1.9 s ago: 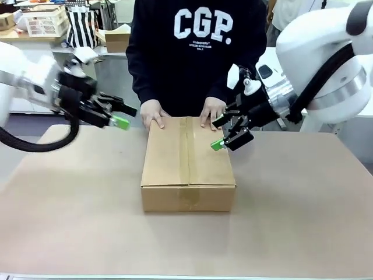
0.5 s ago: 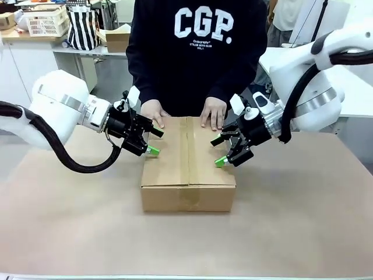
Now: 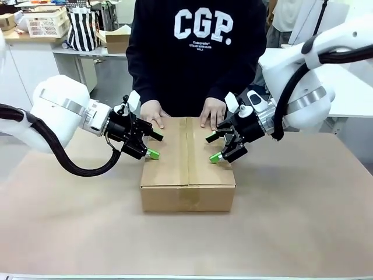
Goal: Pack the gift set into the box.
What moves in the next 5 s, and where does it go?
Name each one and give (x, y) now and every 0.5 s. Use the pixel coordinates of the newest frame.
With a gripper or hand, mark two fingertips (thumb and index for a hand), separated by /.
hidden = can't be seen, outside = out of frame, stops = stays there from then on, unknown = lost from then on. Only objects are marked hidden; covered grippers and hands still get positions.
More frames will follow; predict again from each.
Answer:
brown packing tape roll: hidden hidden hidden hidden hidden hidden hidden hidden hidden (207, 51) (198, 58)
hand on the left: (170, 117)/(162, 128) (170, 117)/(162, 128) (170, 117)/(163, 128) (171, 114)/(164, 118) outside outside outside (219, 106)/(218, 111) (207, 68)/(214, 80) (196, 40)/(210, 58) (185, 55)/(200, 70)
hand on the right: (200, 117)/(202, 127) (200, 117)/(203, 127) (200, 117)/(203, 127) (205, 115)/(207, 122) outside (256, 54)/(262, 59) outside outside outside (215, 49)/(213, 52) (208, 50)/(205, 55)

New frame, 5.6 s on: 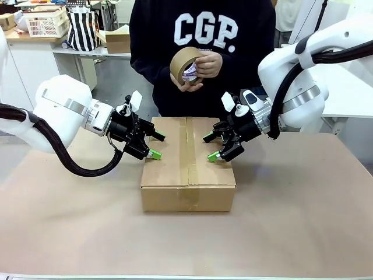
brown packing tape roll: (187, 66) (195, 72) (199, 76) (199, 80) (196, 85) (192, 90) (188, 95) (189, 111) (189, 126) stops
hand on the left: (172, 73)/(188, 85) (184, 55)/(189, 61) (190, 55)/(194, 58) (193, 59)/(192, 63) (192, 76)/(190, 80) (190, 95)/(188, 100) (188, 114)/(186, 119) (190, 179)/(192, 186) (191, 202)/(193, 209) (190, 206)/(192, 214) (195, 206)/(190, 220)
hand on the right: (200, 51)/(195, 60) (197, 54)/(200, 58) (201, 55)/(201, 64) (199, 60)/(201, 69) (195, 67)/(199, 79) (191, 74)/(197, 90) (186, 80)/(195, 101) (188, 98)/(200, 123) (187, 113)/(203, 138) (186, 116)/(202, 141) (191, 114)/(202, 141)

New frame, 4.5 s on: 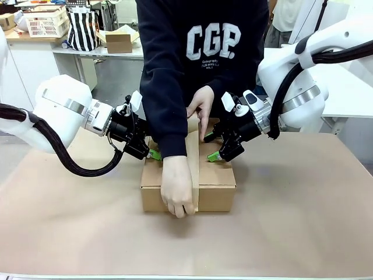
brown packing tape roll: (189, 128) (189, 128) (189, 126) (188, 118) (186, 112) (186, 107) (186, 105) (186, 107) (189, 109) (194, 113) (198, 117)
hand on the left: (190, 206)/(192, 214) (195, 206)/(190, 220) (203, 169)/(196, 188) (204, 156)/(196, 176) (203, 148)/(195, 168) (202, 138)/(193, 157) (199, 129)/(192, 146) (198, 123)/(192, 138) (197, 121)/(192, 134) (193, 119)/(193, 130) (190, 118)/(193, 126)
hand on the right: (186, 116)/(202, 141) (191, 114)/(202, 141) (188, 111)/(201, 135) (186, 105)/(198, 127) (185, 99)/(196, 121) (185, 94)/(196, 116) (185, 92)/(195, 112) (185, 95)/(195, 114) (188, 100)/(197, 115) (191, 104)/(201, 117) (193, 108)/(205, 119)

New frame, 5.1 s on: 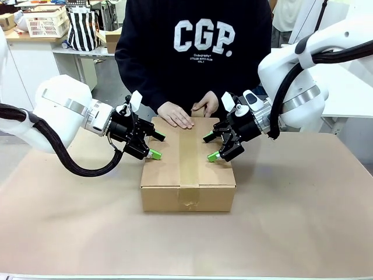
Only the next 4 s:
brown packing tape roll: (199, 118) (200, 117) (199, 117) (195, 113) (200, 101) (207, 103) stops
hand on the left: (189, 118)/(194, 125) (187, 116)/(192, 124) (175, 107)/(174, 113) outside outside outside outside outside outside
hand on the right: (194, 108)/(206, 120) (194, 105)/(205, 118) (194, 103)/(202, 116) (190, 99)/(196, 112) (195, 86)/(199, 100) (202, 87)/(202, 100) stops
robot's left gripper: (161, 157)/(165, 139) (161, 157)/(165, 139) (161, 157)/(165, 139) (161, 157)/(165, 139) (161, 157)/(165, 139) (161, 157)/(165, 139) (167, 143)/(170, 128) (147, 117)/(151, 119) (97, 113)/(103, 122)
robot's right gripper: (204, 142)/(208, 159) (204, 142)/(208, 159) (204, 142)/(208, 159) (204, 142)/(208, 159) (204, 142)/(208, 159) (204, 142)/(208, 159) (207, 135)/(210, 145) (236, 134)/(240, 128) (294, 128)/(298, 118)

